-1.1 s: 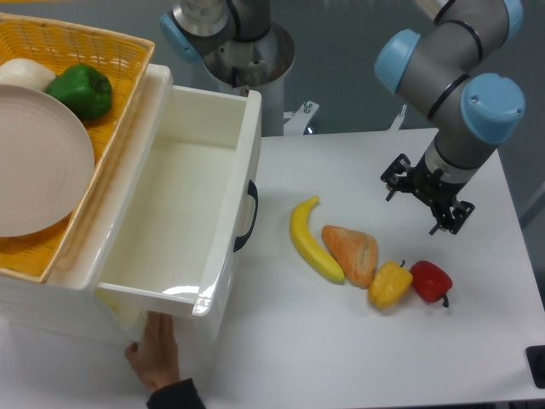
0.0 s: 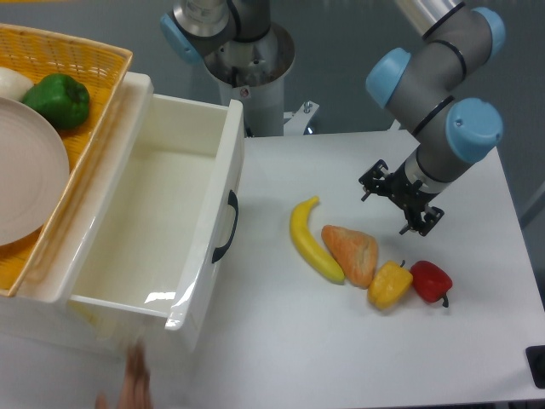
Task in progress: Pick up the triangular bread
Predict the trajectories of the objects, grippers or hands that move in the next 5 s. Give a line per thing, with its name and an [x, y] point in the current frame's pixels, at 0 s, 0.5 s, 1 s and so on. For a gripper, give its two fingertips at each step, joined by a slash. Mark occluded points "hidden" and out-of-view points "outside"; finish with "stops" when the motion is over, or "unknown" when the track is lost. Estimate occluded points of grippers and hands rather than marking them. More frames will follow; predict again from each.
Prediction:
triangular bread: [352, 253] [352, 253] [352, 253] [352, 253] [352, 254] [356, 259] [361, 256] [366, 252] [366, 250] [324, 263] [284, 273]
yellow bell pepper: [390, 285] [390, 285] [390, 285] [390, 285] [390, 285] [399, 294] [402, 296] [404, 298] stops
gripper: [401, 229]/[366, 199] [387, 228]/[353, 197] [381, 250]/[345, 223] [380, 257]/[344, 230] [379, 258]/[347, 233] [367, 253]/[357, 247] [367, 253]/[362, 250] [384, 243]/[379, 240] [376, 242]/[371, 238] [348, 248]/[342, 244] [291, 263]/[285, 259]

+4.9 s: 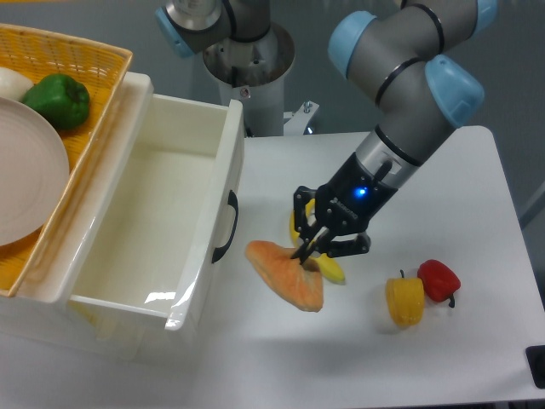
triangular bread: [287, 274] [264, 266] [240, 250] [196, 248] [177, 252] [161, 258] [145, 277] [114, 290] stops
gripper: [295, 263]/[290, 258] [276, 252]/[270, 247] [256, 233]/[248, 226] [212, 234]/[203, 227] [195, 239]/[184, 230] [177, 242]/[162, 227] [180, 246]/[150, 217] [190, 247]/[154, 212] [283, 246]/[232, 209] [330, 236]/[279, 208] [386, 214]/[335, 194]

